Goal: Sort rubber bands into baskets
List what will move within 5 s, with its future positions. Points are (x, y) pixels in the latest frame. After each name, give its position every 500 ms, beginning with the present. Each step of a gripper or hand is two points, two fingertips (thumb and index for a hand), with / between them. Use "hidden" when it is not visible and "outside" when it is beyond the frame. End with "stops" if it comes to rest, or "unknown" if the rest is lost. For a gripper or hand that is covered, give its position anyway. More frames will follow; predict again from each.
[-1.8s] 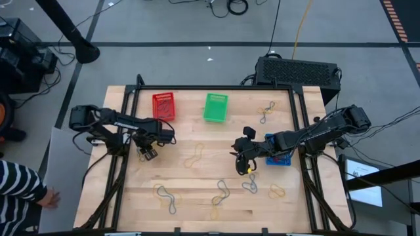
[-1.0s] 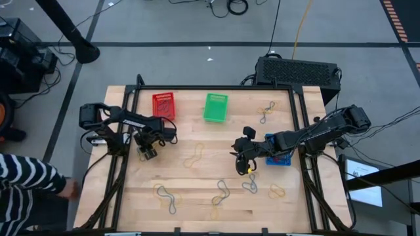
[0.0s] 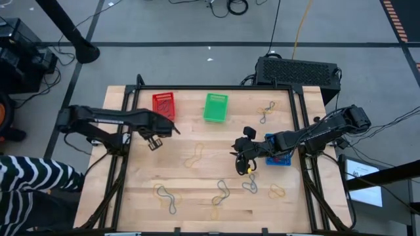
human hand: outside outside outside (65, 186)/(69, 191) (78, 182)/(81, 188) outside outside outside (53, 195)/(54, 205) (66, 186)/(69, 193) (83, 174)/(86, 179)
robot's left gripper: (147, 131)/(147, 131) (164, 117)/(164, 117) (162, 98)/(162, 98) (160, 97)/(160, 97) (156, 98)/(160, 102) (166, 121)/(168, 125) (164, 159)/(164, 165) (161, 181)/(160, 187) (166, 199)/(165, 205) (170, 201)/(169, 207) (172, 194)/(171, 200)

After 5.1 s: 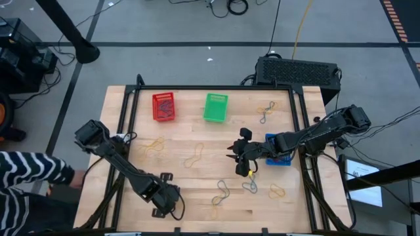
grey rubber band: hidden hidden hidden (180, 141) (166, 114) (163, 109) stops
human hand: (86, 171)/(90, 176) (68, 180)/(72, 185) (53, 198)/(57, 204) outside outside outside outside outside outside outside outside
robot's left gripper: (171, 194)/(170, 200) (171, 195)/(170, 197) (177, 186)/(177, 186) (174, 134)/(174, 134) (156, 97)/(156, 97) (157, 97)/(157, 97) (154, 103)/(155, 103) (155, 103)/(159, 106) (168, 109)/(172, 112) (190, 137)/(190, 143) (195, 156)/(193, 163)
robot's right gripper: (227, 155)/(228, 149) (227, 155)/(228, 149) (227, 155)/(228, 149) (227, 155)/(228, 149) (227, 155)/(228, 149) (228, 155)/(228, 149) (228, 155)/(229, 150) (228, 155)/(229, 150) (228, 155)/(229, 150) (228, 155)/(229, 150) (244, 183)/(244, 178)

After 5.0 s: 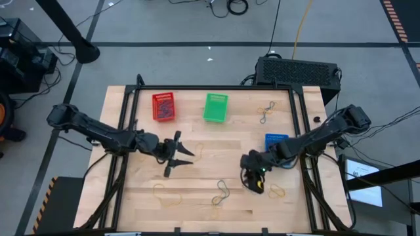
grey rubber band: (250, 184) (250, 184) hidden hidden (214, 179) (212, 173) (212, 173) (211, 171) stops
robot's left gripper: (195, 156)/(193, 163) (199, 161)/(197, 168) (199, 161)/(197, 169) (199, 162)/(197, 169) (207, 172)/(205, 179) (209, 168)/(207, 175) (210, 166)/(208, 173) (210, 166)/(209, 172) (211, 165)/(210, 171) (210, 169)/(210, 170) (210, 169)/(210, 169)
robot's right gripper: (244, 183)/(244, 178) (250, 188)/(250, 182) (252, 187)/(252, 181) (253, 187)/(253, 187) (218, 179)/(218, 179) (212, 172)/(212, 172) (212, 171)/(212, 171) (212, 170)/(212, 170) (209, 169)/(209, 169) (209, 166)/(209, 166) (214, 170)/(213, 162)

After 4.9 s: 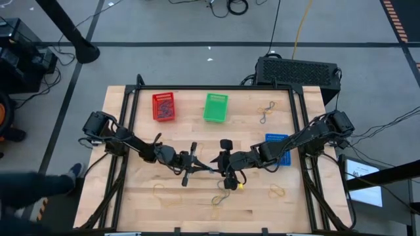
grey rubber band: (211, 171) (203, 159) (177, 123) hidden hidden hidden hidden hidden (165, 108) stops
human hand: outside (20, 69)/(30, 77) (76, 2)/(84, 1) outside outside outside outside outside outside outside outside
robot's left gripper: (210, 169)/(210, 169) (204, 153)/(204, 153) (172, 108)/(172, 108) (161, 101)/(161, 101) (161, 102)/(164, 105) (154, 104)/(158, 107) (179, 109)/(182, 113) (187, 119)/(188, 123) stops
robot's right gripper: (211, 169)/(211, 163) (219, 170)/(219, 160) (221, 163)/(221, 154) (221, 162)/(221, 153) (221, 162)/(221, 153) (234, 147)/(235, 139) (263, 118)/(268, 111) (262, 118)/(268, 114) (260, 120)/(264, 117) (264, 115)/(264, 115) (270, 101)/(270, 101)

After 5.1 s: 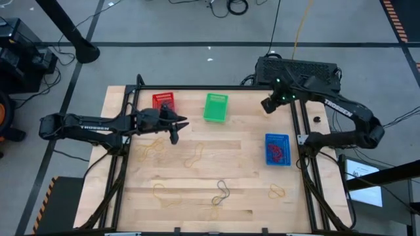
grey rubber band: hidden hidden hidden (226, 170) (227, 170) (228, 171) (223, 165) (201, 144) hidden (165, 109) (165, 109)
robot's left gripper: (187, 119)/(189, 124) (203, 139)/(203, 144) (216, 160)/(214, 167) (230, 163)/(226, 178) (231, 166)/(228, 177) (229, 171)/(229, 172) (223, 161)/(223, 161) (182, 124)/(182, 124) (163, 104)/(163, 104) (161, 101)/(162, 102) (161, 99)/(165, 102)
robot's right gripper: (270, 102)/(270, 102) (253, 122)/(253, 122) (234, 157)/(234, 157) (228, 173)/(228, 173) (228, 173)/(228, 173) (228, 173)/(228, 173) (232, 170)/(232, 164) (234, 174)/(233, 166) (231, 178)/(230, 170) stops

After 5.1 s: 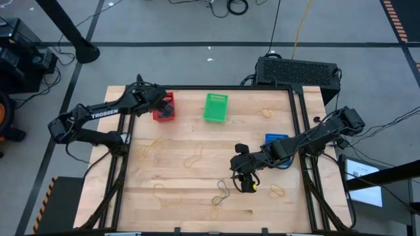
grey rubber band: (221, 192) (221, 192) (221, 192) (221, 192) (223, 191) (217, 186) (211, 180) (207, 176) (206, 176) (207, 176) (194, 163)
robot's left gripper: (161, 100)/(165, 103) (180, 131)/(181, 136) (189, 152)/(188, 159) (189, 153)/(189, 160) (190, 153)/(189, 160) (201, 158)/(201, 164) (204, 165)/(202, 172) (201, 174)/(198, 181) (203, 171)/(200, 177) (202, 172)/(202, 172) (196, 156)/(196, 156)
robot's right gripper: (231, 178)/(230, 170) (228, 186)/(227, 179) (220, 192)/(220, 185) (221, 192)/(221, 186) (222, 188)/(222, 188) (210, 183)/(210, 183) (207, 180)/(207, 180) (205, 175)/(205, 175) (205, 174)/(205, 174) (205, 171)/(205, 171) (211, 162)/(211, 156)

